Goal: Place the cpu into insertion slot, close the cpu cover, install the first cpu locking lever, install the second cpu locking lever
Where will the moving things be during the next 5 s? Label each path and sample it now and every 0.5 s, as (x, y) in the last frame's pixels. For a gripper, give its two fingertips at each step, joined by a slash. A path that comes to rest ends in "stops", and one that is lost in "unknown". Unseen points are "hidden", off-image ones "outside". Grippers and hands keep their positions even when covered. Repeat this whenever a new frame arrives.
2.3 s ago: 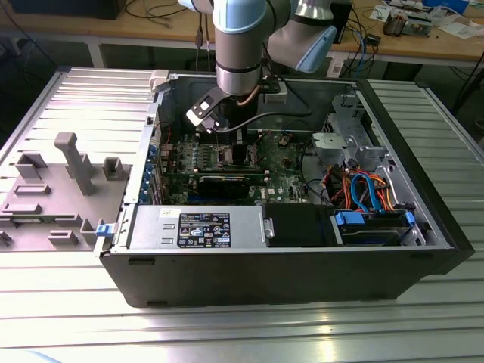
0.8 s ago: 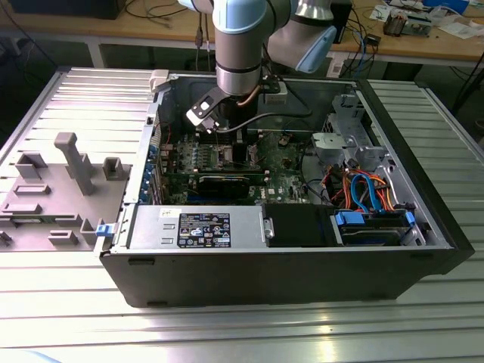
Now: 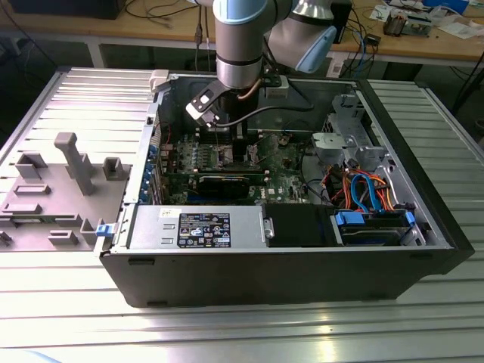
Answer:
gripper: (238, 163)/(237, 147) (238, 159)/(237, 152) (238, 156)/(238, 155) stops

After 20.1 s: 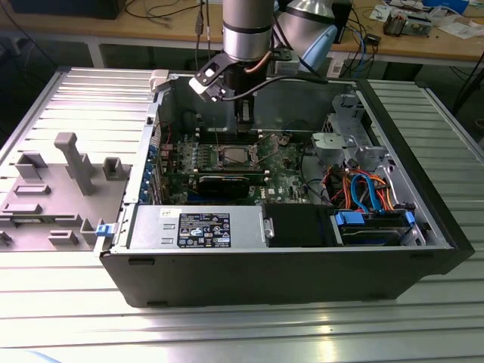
gripper: (243, 141)/(243, 141) (246, 141)/(246, 141) (246, 140)/(246, 140) (246, 139)/(246, 138) (246, 136)/(246, 136) (246, 136)/(246, 136) (248, 136)/(248, 136) (249, 136)/(249, 136) stops

